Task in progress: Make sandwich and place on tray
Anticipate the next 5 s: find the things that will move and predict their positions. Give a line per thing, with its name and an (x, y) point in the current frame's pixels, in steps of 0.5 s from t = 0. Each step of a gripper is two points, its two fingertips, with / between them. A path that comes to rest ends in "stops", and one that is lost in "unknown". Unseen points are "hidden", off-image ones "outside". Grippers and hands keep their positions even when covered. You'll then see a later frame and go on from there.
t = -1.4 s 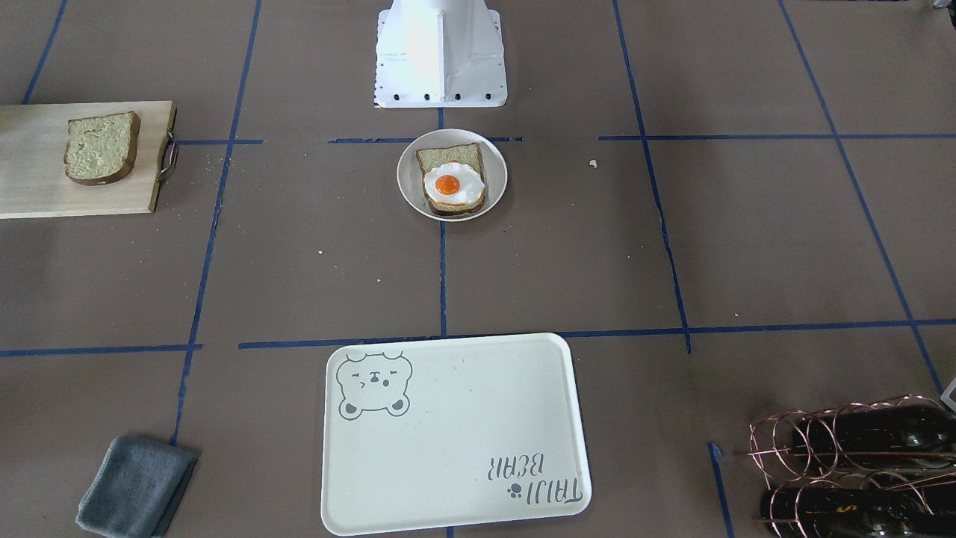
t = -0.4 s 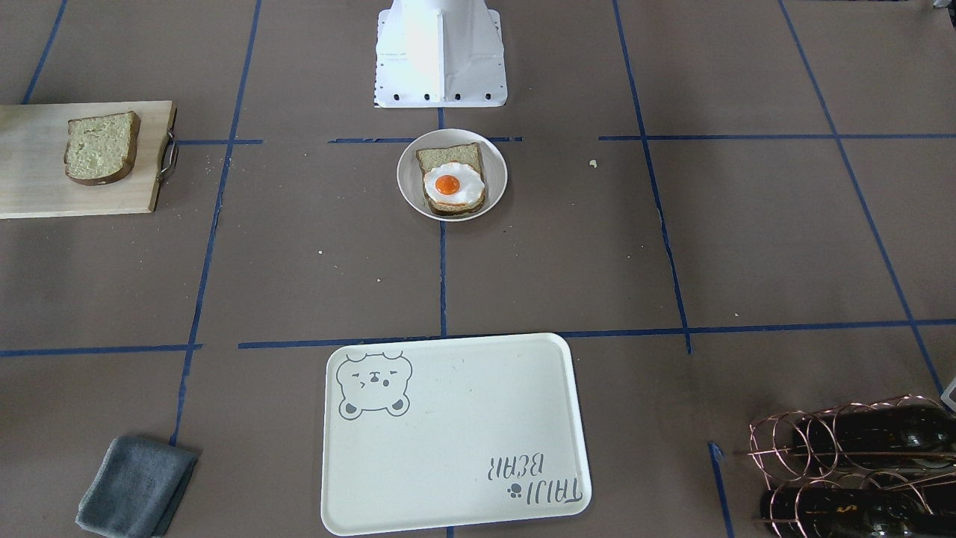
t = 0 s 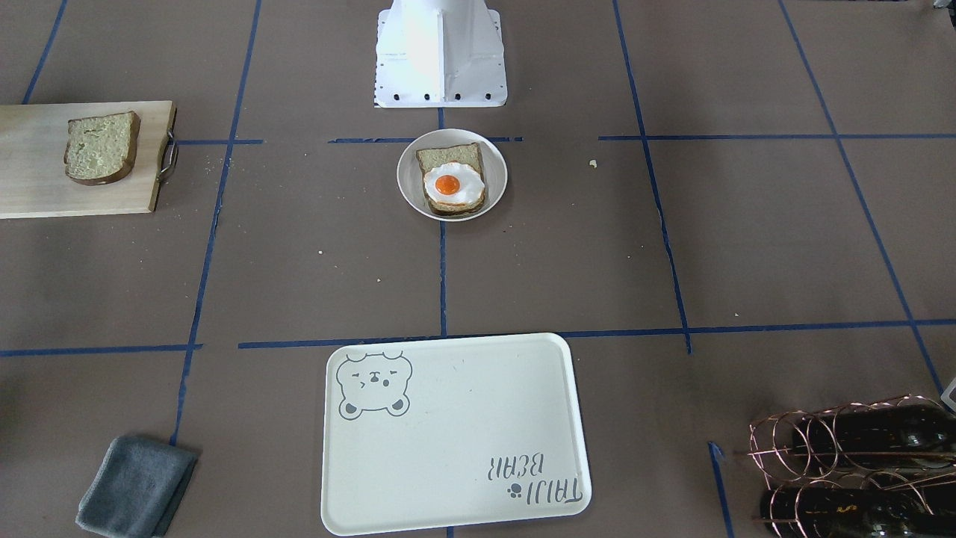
plain bread slice: (102, 146) (102, 146) (102, 146) (102, 146) (102, 146) (102, 146) (107, 146) (119, 146) (131, 146) (200, 166) (286, 170)
robot's right gripper: outside (31, 173)/outside (73, 168)/(26, 185) (76, 167)/(42, 180) (81, 167)/(53, 178) (83, 167)/(61, 176) (74, 169)/(72, 171) (84, 160)/(82, 162) (105, 163)/(104, 164) (164, 186)/(163, 188) (289, 190)/(287, 191)

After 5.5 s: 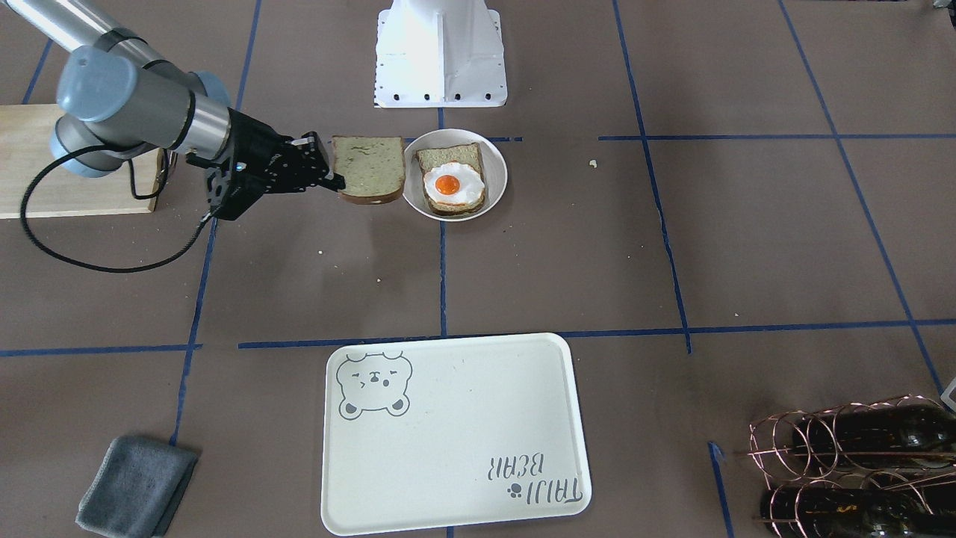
plain bread slice: (367, 169) (442, 168) (452, 169) stops
robot's left gripper: outside outside outside outside outside outside outside outside (950, 215)/(888, 179) (775, 209)/(728, 176) (638, 193)/(595, 170)
robot's right gripper: (390, 178)/(388, 180) (431, 185)/(429, 186) (436, 192)/(434, 193) (434, 191)/(431, 192) (427, 201)/(400, 215) (375, 244)/(330, 258) (247, 284)/(194, 302) (67, 282)/(8, 306) outside outside outside

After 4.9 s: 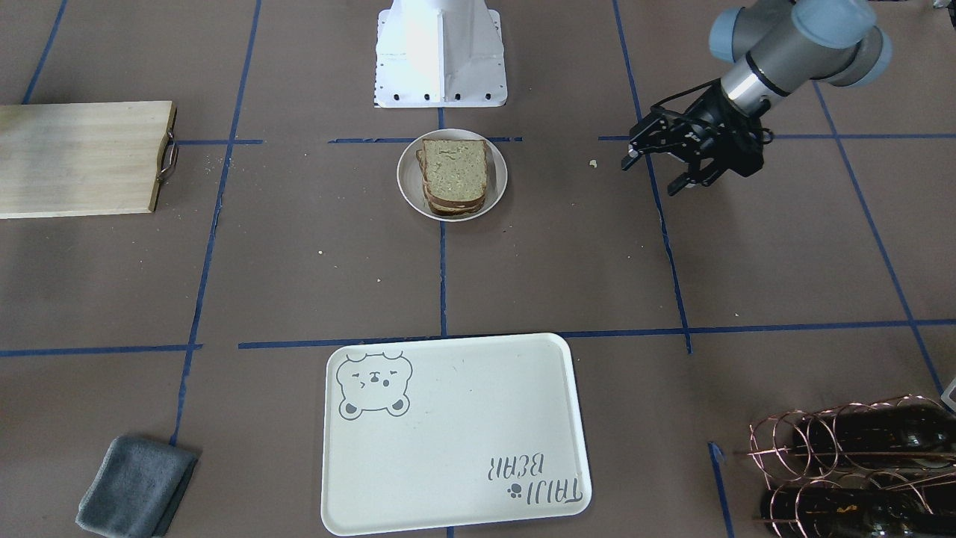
plain bread slice: (454, 172) (454, 172) (453, 171) (448, 170) (442, 170) (441, 171) (444, 174) (442, 228) (436, 322) (436, 396) (444, 422)
round white plate: (451, 175) (451, 175) (451, 175) (450, 175) (445, 175) (444, 175) (446, 178) (446, 232) (444, 326) (447, 401) (456, 430)
bread slice with fried egg: (453, 179) (453, 179) (453, 179) (451, 179) (445, 179) (444, 180) (446, 184) (446, 238) (446, 331) (449, 405) (455, 431)
robot's left gripper: (663, 197)/(620, 172) (569, 191)/(527, 175) (516, 189)/(483, 179) (495, 184)/(480, 180) (492, 185)/(485, 183) (489, 184)/(487, 183) (491, 184)/(489, 184) (505, 226)/(503, 225) (498, 332)/(495, 332) (513, 412)/(510, 412) (516, 437)/(513, 436)

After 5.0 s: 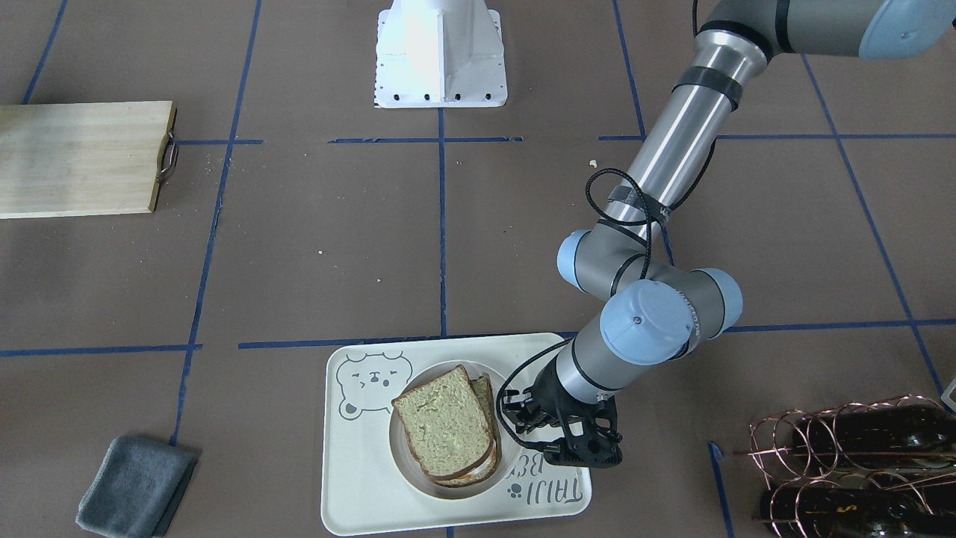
robot's left gripper: (515, 437)/(513, 437) (510, 439)/(497, 438) (545, 435)/(490, 425) (626, 346)/(563, 329) (836, 282)/(759, 258) outside/(931, 207) outside outside stops

